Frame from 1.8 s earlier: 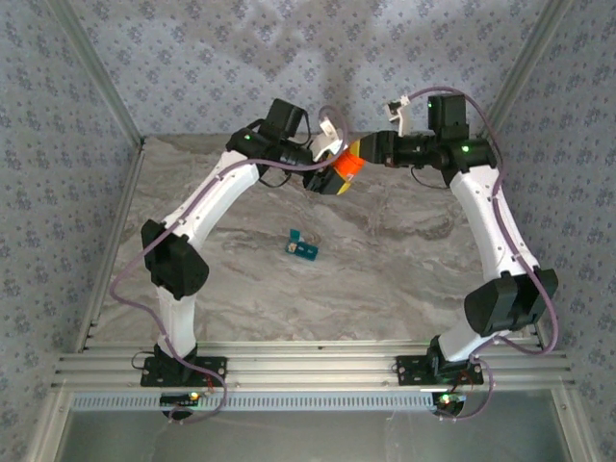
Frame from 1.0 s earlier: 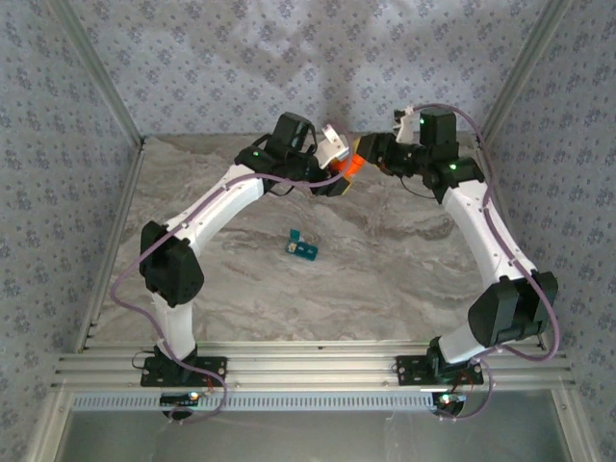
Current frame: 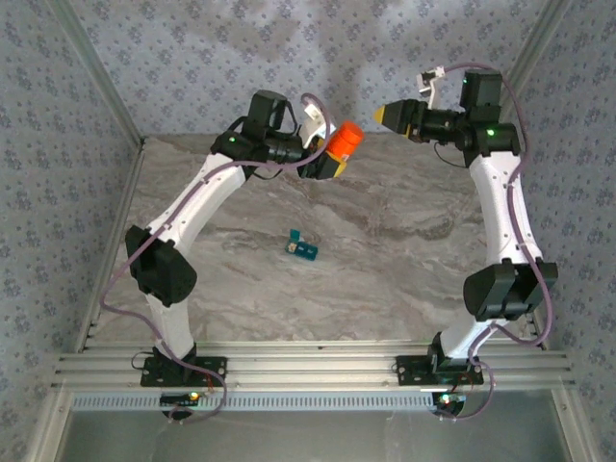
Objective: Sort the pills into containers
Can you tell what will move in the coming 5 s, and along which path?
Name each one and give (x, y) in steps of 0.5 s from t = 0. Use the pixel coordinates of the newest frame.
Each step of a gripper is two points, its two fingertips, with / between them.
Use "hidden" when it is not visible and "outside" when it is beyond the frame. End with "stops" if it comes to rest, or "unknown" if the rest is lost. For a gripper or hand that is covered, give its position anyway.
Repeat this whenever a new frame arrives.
orange pill bottle: (342, 144) (340, 150) (340, 151) (340, 153) (349, 164) (347, 157) (345, 151) (344, 150) (343, 152) (341, 154) (345, 156)
robot's left gripper: (339, 152)/(344, 165) (338, 159)/(343, 171) (339, 159)/(343, 172) (336, 161)/(342, 173) (340, 165)/(349, 179) (346, 157)/(354, 171) (337, 153)/(344, 166) (340, 157)/(345, 169) stops
robot's right gripper: (375, 116)/(385, 122) (352, 136)/(362, 137) (347, 139)/(355, 139) (348, 141)/(354, 143) (354, 147)/(363, 154) (367, 130)/(377, 144) (387, 120)/(399, 128) (357, 128)/(368, 129) (350, 138)/(359, 138) (349, 141)/(355, 142) (349, 140)/(357, 146)

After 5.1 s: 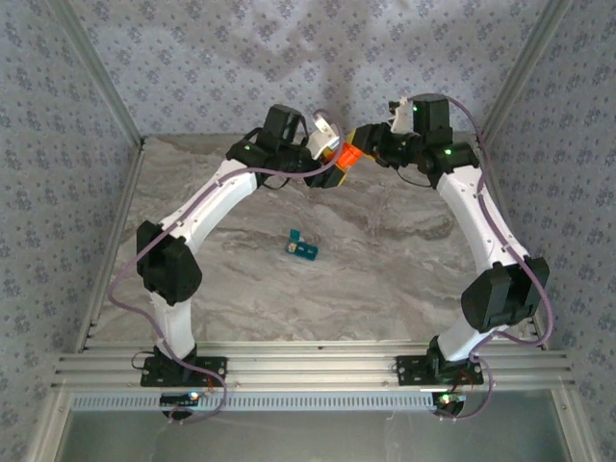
orange pill bottle: (346, 157) (345, 149) (343, 142) (343, 141) (344, 145) (343, 146) (342, 145) (342, 145) (345, 150) (349, 146) (352, 142)
robot's left gripper: (337, 162)/(346, 174) (340, 157)/(348, 169) (335, 152)/(342, 163) (340, 150)/(344, 161) (340, 156)/(344, 166) (340, 157)/(344, 167) (341, 156)/(345, 165) (339, 153)/(344, 163) (339, 157)/(347, 168) (347, 150)/(353, 161) (352, 148)/(357, 158)
robot's right gripper: (349, 141)/(357, 148) (354, 134)/(363, 144) (376, 114)/(385, 124) (364, 125)/(373, 127) (356, 132)/(365, 133) (356, 134)/(365, 136) (354, 135)/(359, 136) (352, 134)/(357, 135) (352, 137)/(360, 142) (371, 122)/(385, 133) (356, 120)/(371, 128)

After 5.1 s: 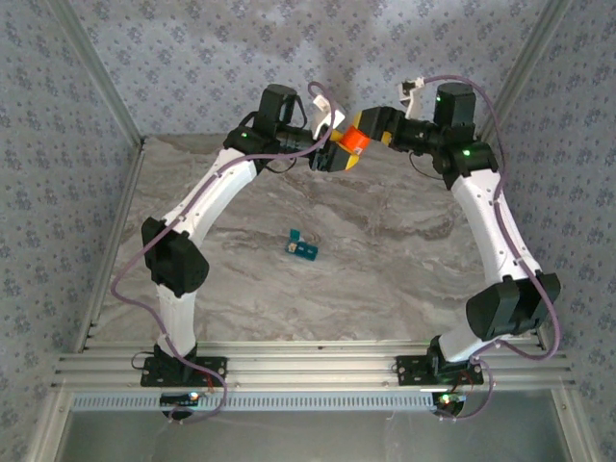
orange pill bottle: (353, 142) (353, 141) (351, 141) (351, 141) (359, 151) (372, 184) (375, 209) (375, 225) (378, 234) (381, 237) (382, 238)
robot's left gripper: (352, 148)/(357, 158) (351, 148)/(356, 158) (347, 148)/(353, 158) (346, 147)/(354, 157) (339, 145)/(355, 167) (310, 143)/(333, 165) (284, 132)/(315, 151) (270, 133)/(304, 147) (262, 131)/(298, 142) (260, 131)/(296, 142) (255, 140)/(291, 149)
robot's right gripper: (354, 120)/(369, 128) (354, 121)/(362, 125) (352, 122)/(362, 129) (352, 121)/(363, 128) (363, 127)/(374, 133) (374, 161)/(387, 164) (372, 191)/(386, 191) (368, 213)/(383, 212) (373, 222)/(388, 222) (374, 222)/(393, 223) (376, 197)/(400, 198)

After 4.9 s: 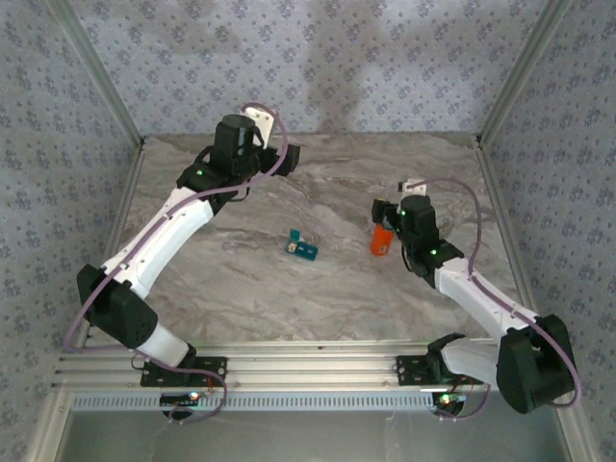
robot's left gripper: (256, 138)/(292, 147) (234, 145)/(271, 147) (212, 158)/(247, 152) (207, 169)/(241, 160) (208, 165)/(242, 156) (210, 164)/(245, 155) (218, 172)/(250, 165) (253, 196)/(253, 196) (279, 205)/(279, 205) (286, 210)/(286, 210) (286, 221)/(286, 221)
robot's right gripper: (380, 201)/(404, 203) (333, 203)/(354, 197) (312, 260)/(332, 251) (306, 260)/(325, 249) (306, 260)/(325, 249) (313, 251)/(333, 241) (318, 229)/(338, 225) (313, 236)/(332, 233) (309, 241)/(328, 237) stops

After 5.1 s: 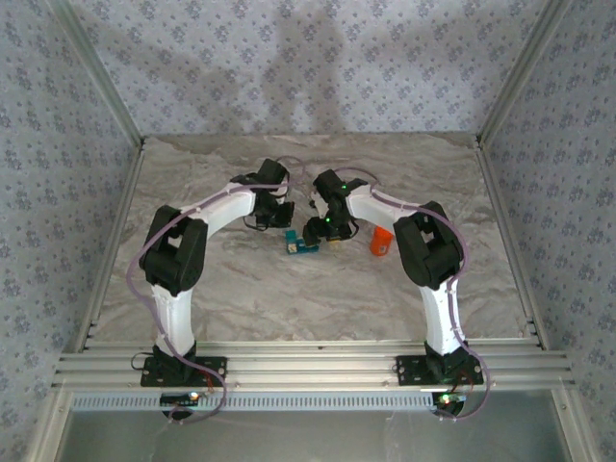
robot's left gripper: (287, 224)/(287, 224) (287, 232)/(287, 232) (291, 234)/(291, 234) (293, 243)/(293, 243) (293, 245)/(293, 245) stops

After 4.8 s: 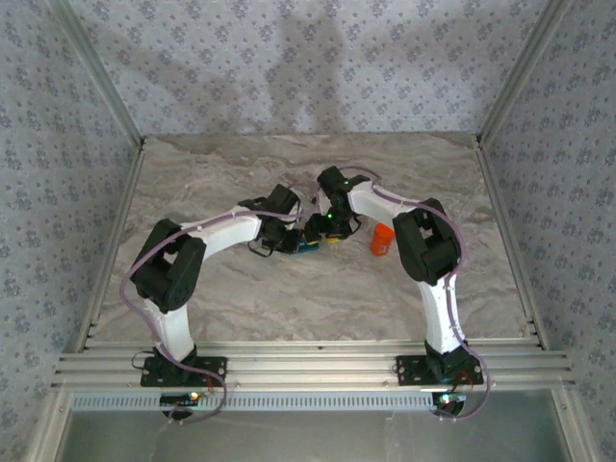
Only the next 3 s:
robot's left gripper: (293, 250)/(293, 250) (292, 250)/(292, 250) (292, 251)/(292, 251) (285, 265)/(285, 265) (274, 214)/(284, 216) (176, 168)/(215, 163) (154, 213)/(193, 210)
robot's right gripper: (311, 242)/(328, 241) (311, 242)/(328, 241) (311, 242)/(327, 241) (311, 241)/(327, 241) (309, 212)/(328, 213) (351, 139)/(381, 146) (431, 187)/(462, 201)

